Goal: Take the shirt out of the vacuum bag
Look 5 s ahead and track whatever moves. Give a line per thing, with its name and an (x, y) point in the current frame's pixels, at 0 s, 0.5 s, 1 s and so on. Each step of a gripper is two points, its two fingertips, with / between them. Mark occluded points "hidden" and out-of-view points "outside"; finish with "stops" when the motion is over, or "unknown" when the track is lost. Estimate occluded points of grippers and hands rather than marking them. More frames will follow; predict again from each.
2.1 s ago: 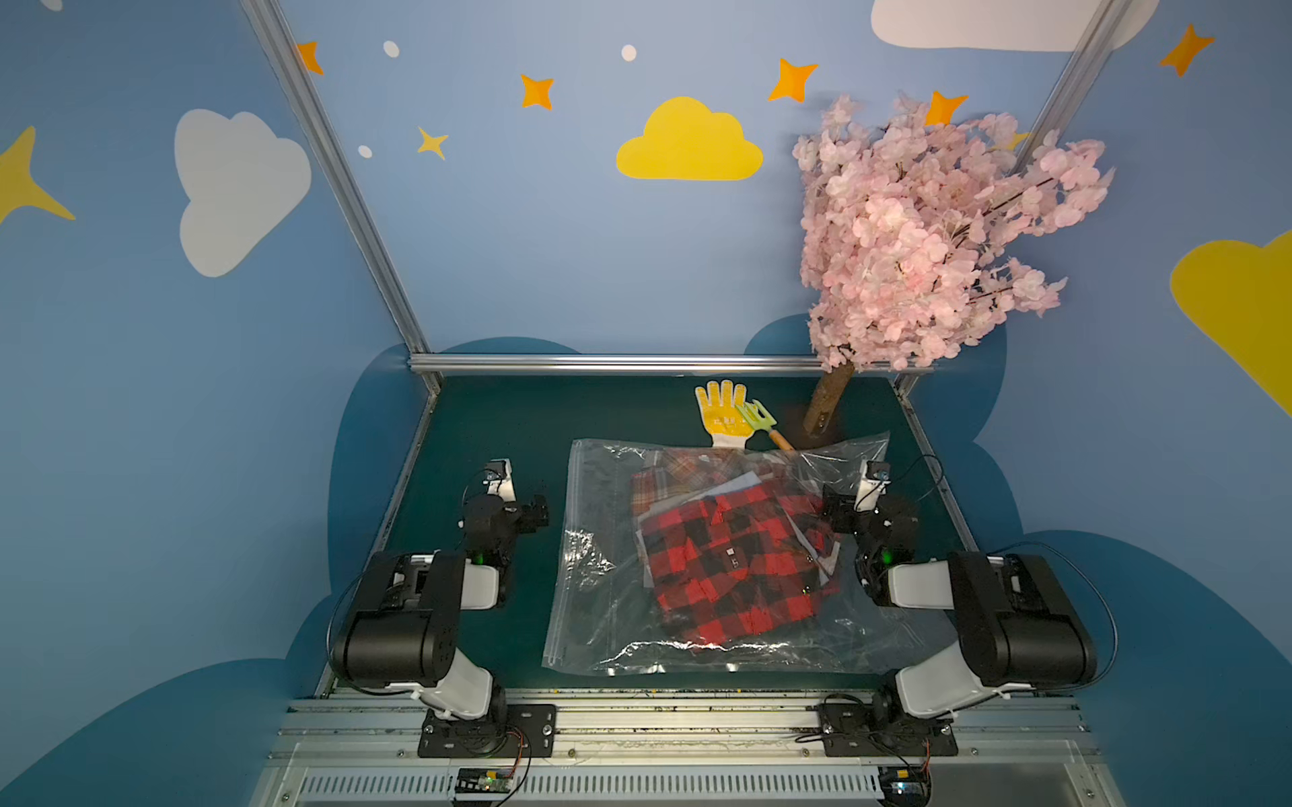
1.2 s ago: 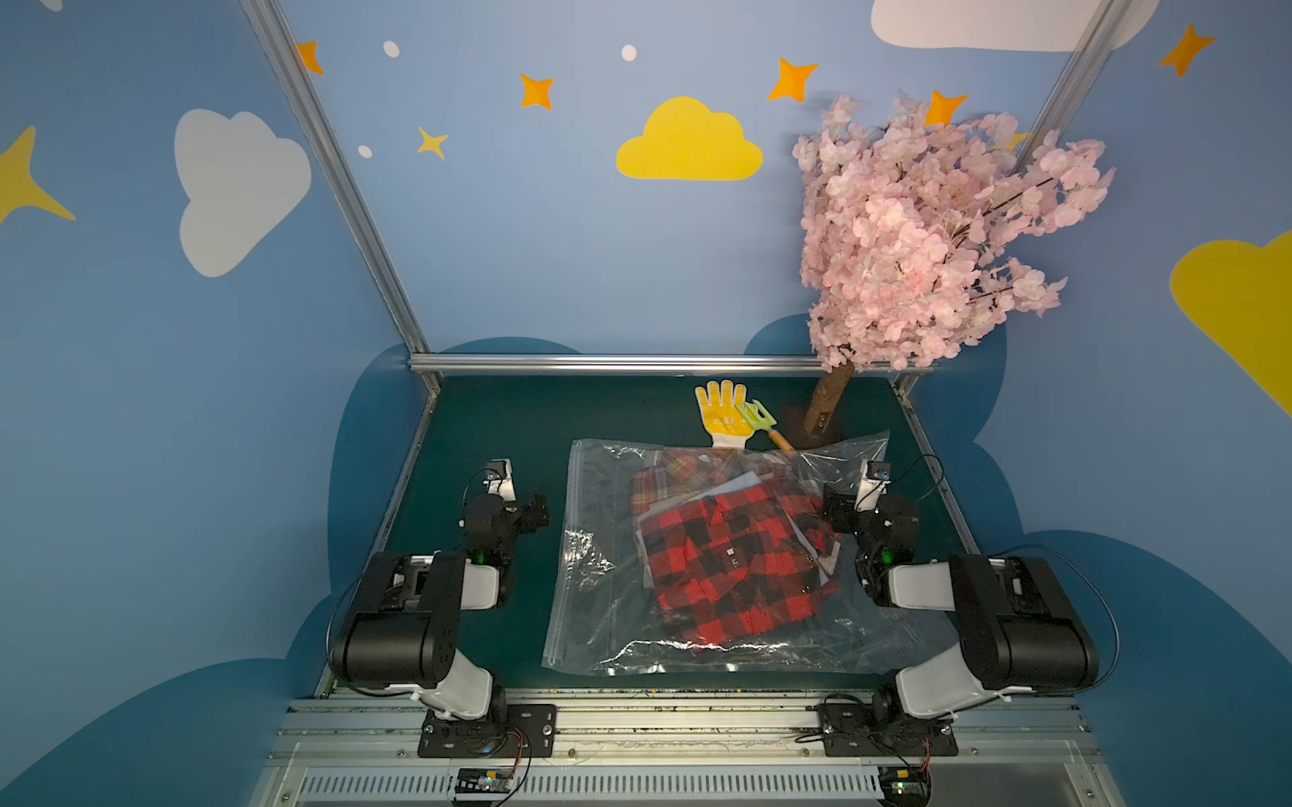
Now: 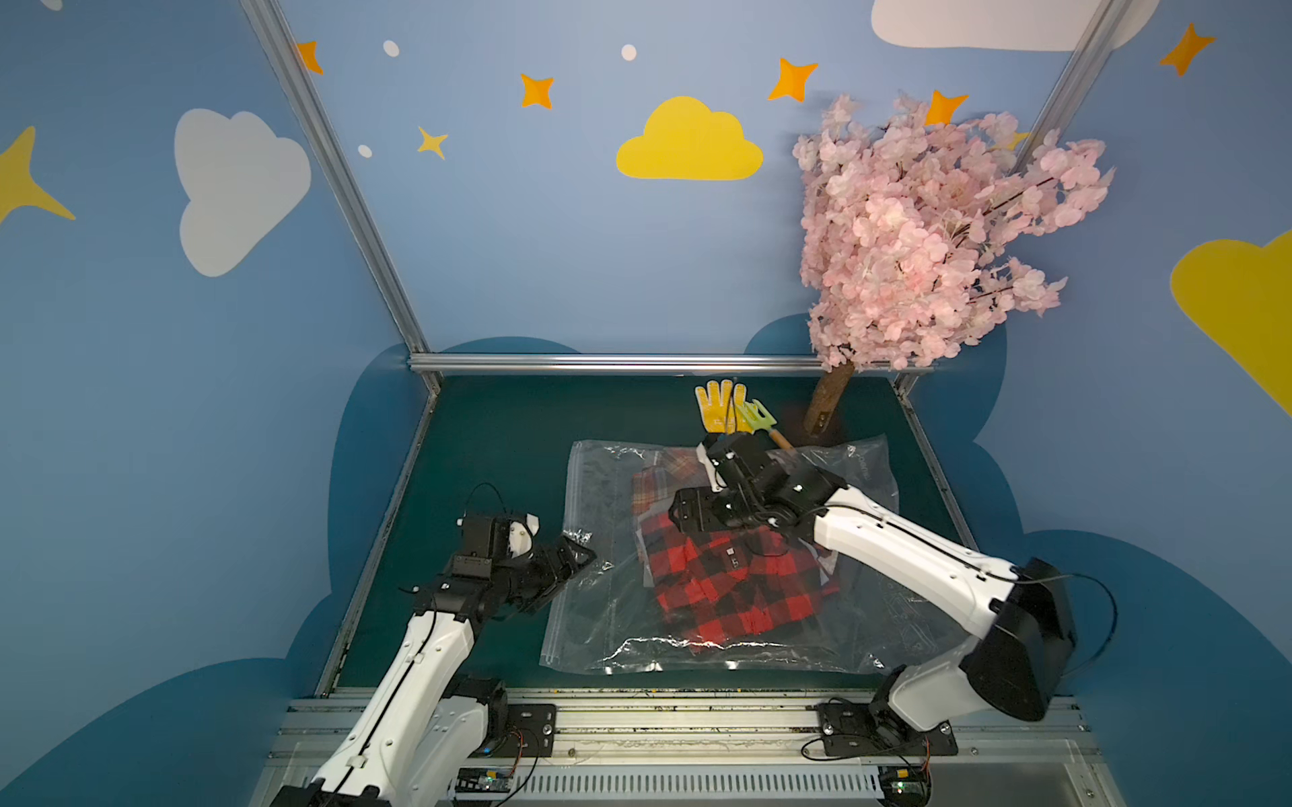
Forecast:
left gripper: (595, 557)/(565, 537) (557, 585)/(541, 567) (563, 573)/(551, 557) (549, 577)/(537, 560) (536, 580)/(524, 564) (525, 583)/(513, 567) (529, 579)/(516, 562) (553, 552)/(537, 534) (591, 508)/(569, 492) (629, 527)/(611, 507) (645, 533)/(631, 515)
right gripper: (674, 527)/(674, 498) (612, 553)/(606, 523) (585, 547)/(573, 516) (572, 550)/(558, 520) (558, 553)/(543, 524) (548, 552)/(534, 528) (553, 539)/(548, 532) (569, 532)/(565, 526) (610, 518)/(606, 512) (648, 515)/(644, 509) (657, 514)/(653, 508)

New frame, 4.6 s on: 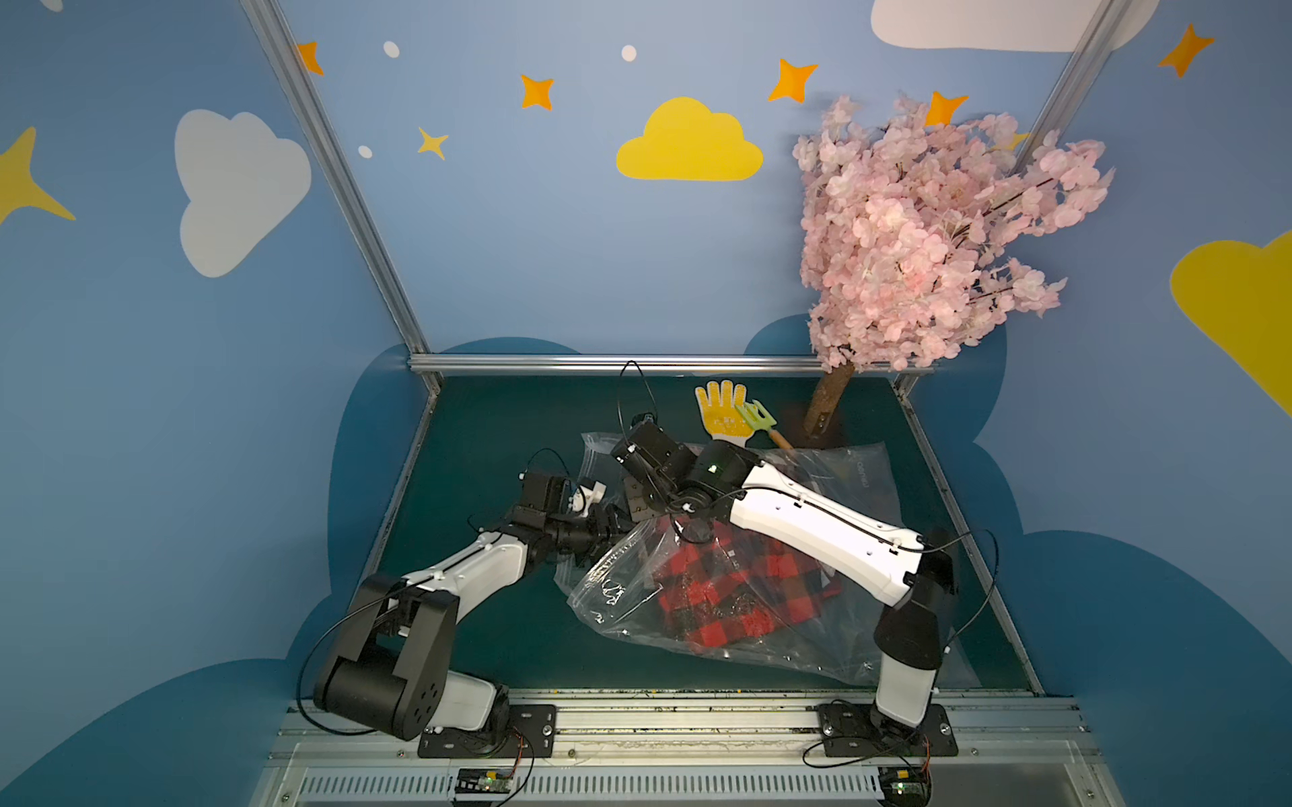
red and black plaid shirt: (733, 563) (733, 563) (733, 563) (734, 563) (736, 564) (729, 564) (701, 560) (659, 551) (616, 539) (583, 536) (551, 533)
left gripper: (636, 531)/(620, 510) (647, 533)/(634, 516) (654, 535)/(644, 521) (663, 538)/(654, 522) (664, 539)/(659, 528) (656, 531)/(653, 524) (633, 527)/(631, 521) (602, 517)/(600, 511) (569, 502)/(567, 496) (542, 493)/(540, 487) (515, 484)/(513, 478)

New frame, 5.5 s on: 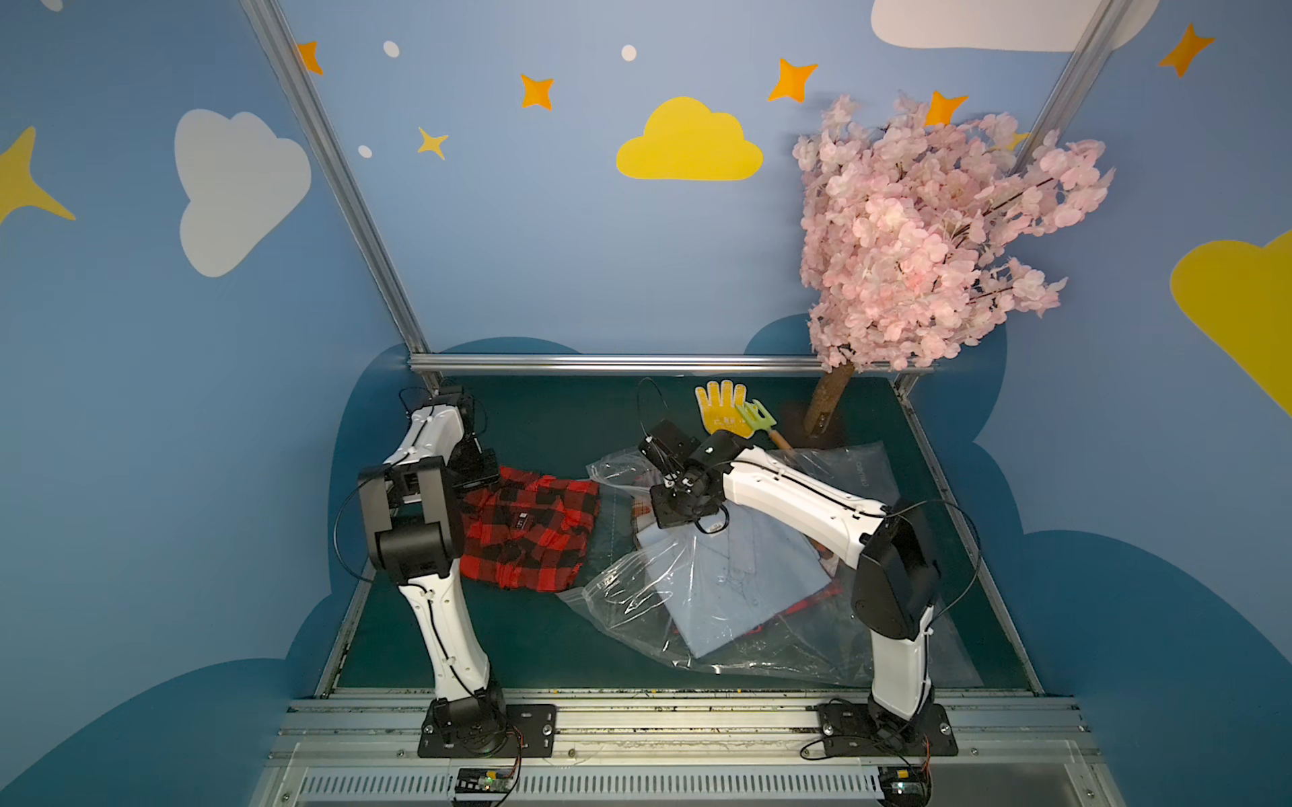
red and black plaid shirt: (527, 529) (523, 529) (525, 530) (527, 528) (527, 525) (516, 504) (516, 479) (520, 461) stops
left gripper: (497, 476)/(495, 470) (533, 493)/(523, 472) (557, 527)/(552, 503) (555, 528)/(553, 510) (545, 510)/(543, 502) (533, 491)/(531, 483) (541, 466)/(539, 455) (562, 441)/(555, 420) (589, 469)/(570, 447) (632, 521)/(606, 501) (663, 531)/(637, 512)
right gripper: (664, 527)/(658, 523) (667, 525)/(661, 521) (671, 523)/(665, 519) (680, 519)/(674, 515) (692, 512)/(686, 508) (705, 510)/(699, 506) (714, 511)/(708, 507) (712, 511)/(706, 507) (703, 509)/(696, 505) stops

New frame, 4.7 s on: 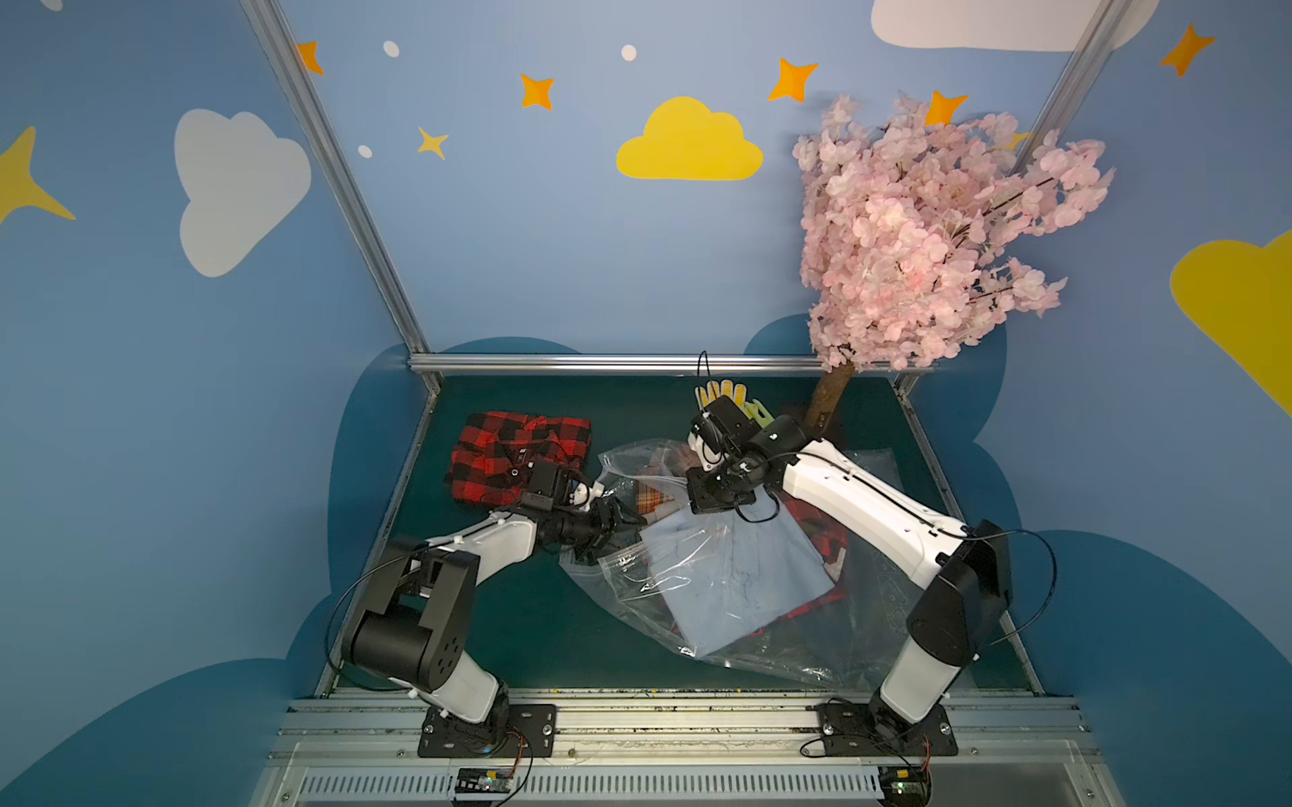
left gripper: (648, 525)/(622, 504) (670, 535)/(643, 517) (678, 549)/(650, 531) (680, 557)/(654, 539) (682, 559)/(658, 541) (680, 565)/(658, 547) (679, 569)/(657, 549) (678, 572)/(656, 552) (682, 580)/(664, 560) stops

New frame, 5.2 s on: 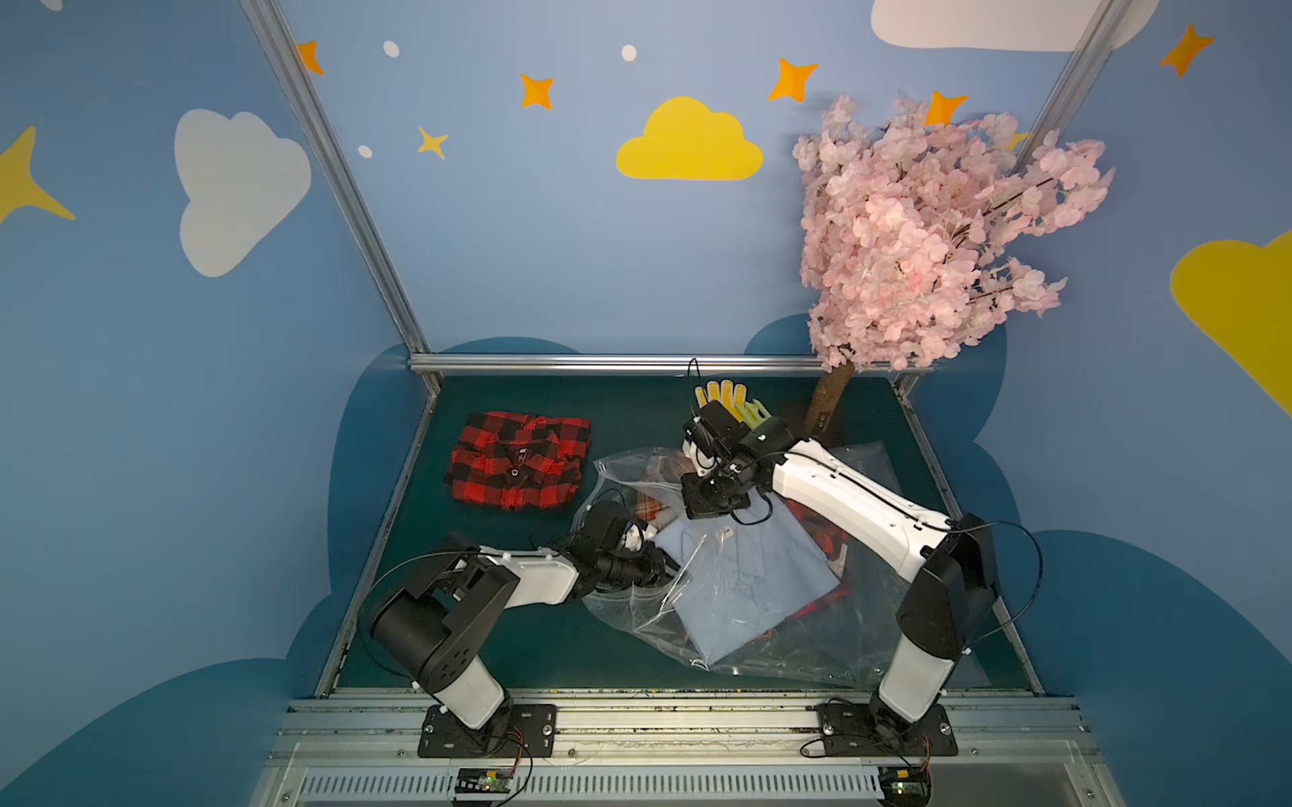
light blue shirt: (741, 573) (739, 573) (725, 571) (709, 571) (707, 560) (707, 558) (707, 575) (703, 576) (705, 572) (708, 568) (696, 561)
left gripper: (680, 571)/(668, 559) (678, 577)/(674, 567) (674, 575)/(672, 571) (662, 571)/(660, 567) (667, 549)/(665, 545) (667, 543)/(665, 539) (658, 569)/(656, 565) (659, 560)/(657, 556) (656, 546)/(654, 542) (660, 541)/(657, 536) (653, 530)/(651, 525)

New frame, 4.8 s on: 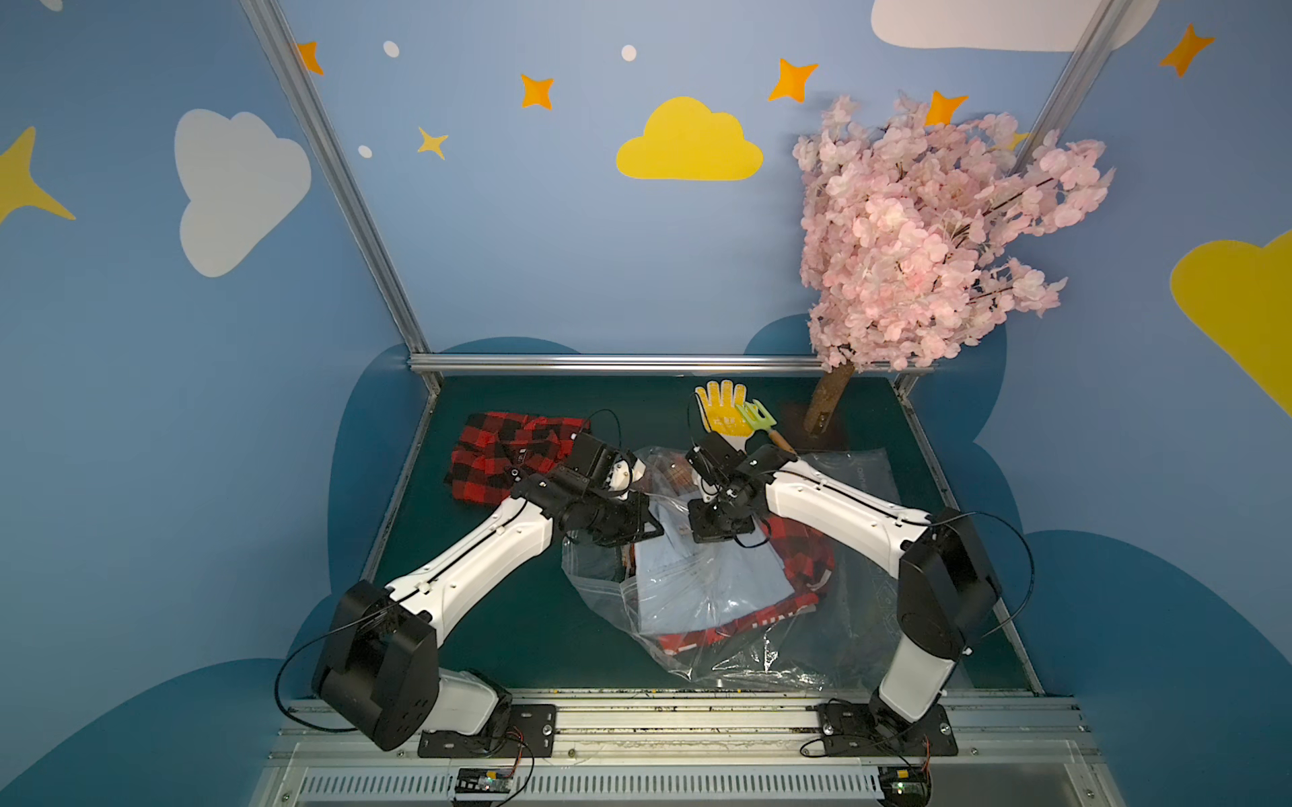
light blue shirt: (707, 563) (673, 555) (631, 535) (589, 513) (553, 486) (528, 451) (509, 408) (518, 410) (565, 419) (554, 437) (541, 449)
left gripper: (664, 535)/(662, 529) (632, 521)/(630, 517) (601, 494)/(599, 488) (568, 459)/(566, 453) (538, 426)/(536, 420) (511, 395)/(509, 389) (499, 367)/(497, 361) (509, 362)/(507, 356) (548, 374)/(546, 368) (550, 387)/(548, 381) (525, 396)/(523, 390)

